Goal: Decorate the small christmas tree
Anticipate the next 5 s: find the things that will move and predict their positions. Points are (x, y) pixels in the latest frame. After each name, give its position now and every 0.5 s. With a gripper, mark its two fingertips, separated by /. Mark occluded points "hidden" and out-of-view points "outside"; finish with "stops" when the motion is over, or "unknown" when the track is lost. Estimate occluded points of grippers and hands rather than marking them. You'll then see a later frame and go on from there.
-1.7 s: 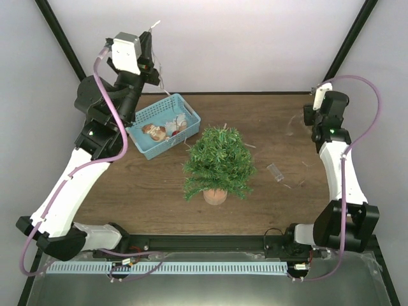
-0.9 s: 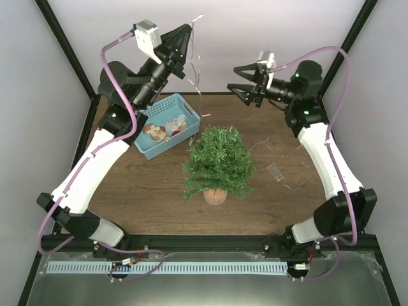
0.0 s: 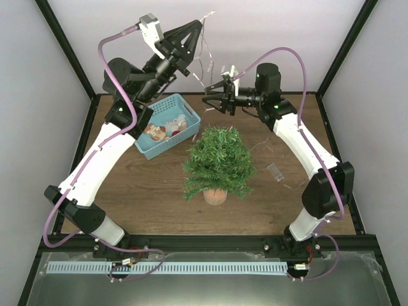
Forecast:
wire string lights: (233, 127) (236, 102) (252, 110) (254, 119) (252, 123) (254, 127) (254, 137) (254, 146) (254, 154) (253, 159) (253, 160)
robot's left gripper: (197, 22)/(197, 22) (177, 35)/(178, 36) (183, 76)/(183, 76) (171, 89)/(171, 90) (184, 98)/(183, 99) (195, 101)/(195, 102) (190, 107)/(195, 112) (193, 128)/(200, 139) (190, 134)/(198, 145) (202, 152)/(206, 168) (235, 181)/(236, 200)
robot's right gripper: (203, 100)/(205, 92) (241, 63)/(241, 63) (294, 56)/(294, 56) (287, 68)/(287, 68) (291, 69)/(291, 69) (310, 82)/(310, 82) (309, 97)/(309, 97) (278, 131)/(278, 131) (274, 153)/(274, 153) (259, 172)/(259, 172) (256, 173)/(256, 173)

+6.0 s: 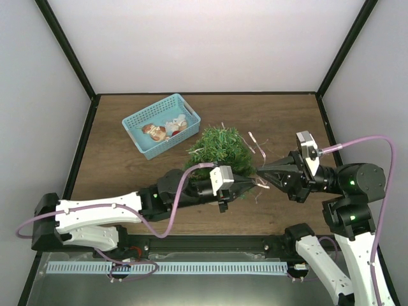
wire string lights: (254, 160) (248, 162) (241, 164) (236, 165) (235, 166) (234, 166) (237, 164) (238, 163) (242, 164) (247, 166) (248, 169)
robot's left gripper: (256, 182)/(257, 183) (225, 181)/(225, 181) (201, 176)/(201, 177) (181, 171)/(181, 171) (180, 166)/(180, 166) (179, 161)/(180, 161) (181, 161)/(182, 161) (183, 160)/(184, 160) (185, 161)/(185, 161) (184, 161)/(185, 162) (167, 165)/(177, 170)
robot's right gripper: (258, 171)/(258, 170) (254, 161)/(254, 157) (257, 155)/(261, 149) (252, 156)/(260, 149) (255, 151)/(264, 139) (256, 173)/(262, 158) (252, 198)/(256, 184) (257, 188)/(257, 188) (271, 166)/(271, 166) (262, 183)/(262, 183) (259, 172)/(259, 172)

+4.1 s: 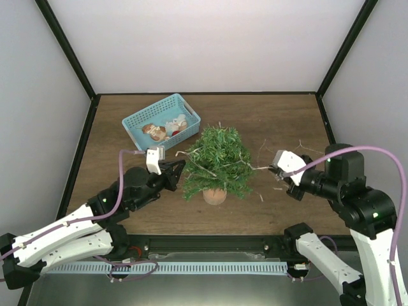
wire string lights: (244, 164) (248, 166) (248, 170) (248, 173) (250, 172) (252, 172) (247, 167) (237, 153) (233, 142) stops
robot's left gripper: (185, 161)/(185, 162) (181, 161)/(186, 163) (167, 167)/(176, 175) (212, 173)/(213, 191) (239, 178)/(240, 198) (256, 178)/(258, 197) (233, 175)/(233, 176) (187, 133)/(188, 134) (171, 97)/(172, 98) (155, 81)/(156, 81) (162, 83)/(163, 83)
robot's right gripper: (269, 168)/(269, 168) (262, 183)/(262, 183) (259, 171)/(259, 171) (260, 158)/(260, 158) (259, 153)/(259, 153) (259, 155)/(259, 155) (260, 149)/(260, 149) (260, 127)/(260, 127) (256, 106)/(256, 105) (248, 92)/(248, 92) (248, 97)/(248, 97)

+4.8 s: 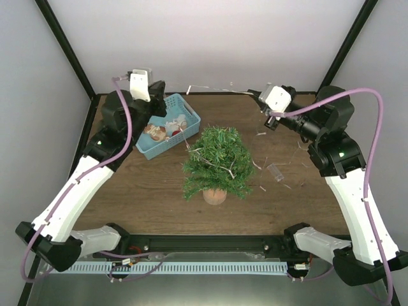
wire string lights: (235, 139) (234, 143) (234, 148) (233, 151) (234, 154) (237, 157) (238, 159) (237, 161) (237, 163) stops
robot's left gripper: (161, 81)/(162, 81) (168, 89)/(169, 89) (183, 101)/(184, 101) (189, 104)/(193, 104) (194, 112)/(200, 113) (194, 120)/(203, 123) (184, 105)/(195, 109) (172, 116)/(187, 119) (167, 128)/(182, 134) (175, 153)/(184, 165) (193, 172)/(199, 189)
robot's right gripper: (250, 92)/(250, 92) (247, 101)/(247, 101) (251, 120)/(251, 120) (248, 145)/(248, 145) (252, 140)/(252, 140) (259, 134)/(259, 134) (264, 144)/(264, 144) (256, 160)/(256, 160) (256, 173)/(256, 173) (244, 184)/(246, 182) (246, 191)/(245, 188)

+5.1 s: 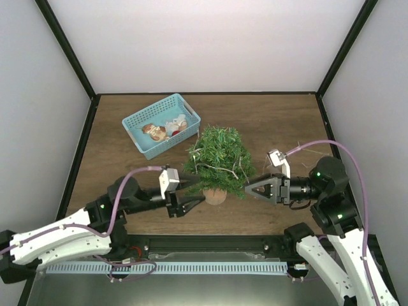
wire string lights: (238, 165) (239, 165) (239, 165) (240, 165) (240, 165) (244, 170) (240, 171) (235, 172) (236, 173) stops
robot's left gripper: (201, 181)/(206, 198) (216, 203)/(223, 221) (237, 200)/(247, 218) (255, 195)/(268, 209) (259, 188)/(264, 192) (271, 206)/(272, 206) (253, 210)/(253, 211) (219, 202)/(220, 202) (221, 221)/(221, 221) (237, 221)/(238, 222) (234, 226)/(235, 227)
robot's right gripper: (246, 190)/(244, 187) (245, 185)/(243, 183) (247, 183)/(244, 181) (249, 183)/(246, 181) (251, 183)/(247, 180) (250, 174)/(247, 172) (248, 173)/(247, 171) (247, 175)/(248, 174) (248, 170)/(252, 168) (247, 166)/(251, 164) (254, 162)/(259, 160)

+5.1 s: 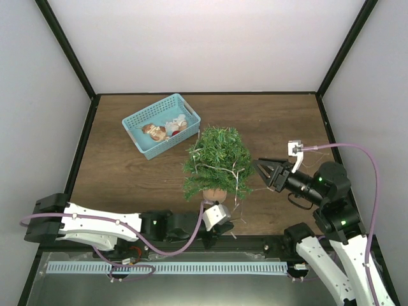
robot's left gripper: (233, 226)/(234, 227) (239, 226)/(239, 226) (241, 227)/(241, 228) (245, 224)/(245, 225) (246, 224)/(247, 225) (247, 224)/(248, 225) (247, 224)/(248, 225) (251, 220)/(251, 221) (237, 222)/(237, 222) (215, 200)/(216, 200) (205, 197)/(206, 198)
robot's right gripper: (253, 163)/(259, 160) (245, 166)/(248, 164) (243, 168)/(246, 166) (241, 170)/(245, 167) (241, 166)/(243, 164) (241, 165)/(243, 163) (243, 163)/(243, 163) (248, 158)/(248, 158) (247, 165)/(249, 164) (249, 163)/(257, 159) (252, 159)/(261, 156)

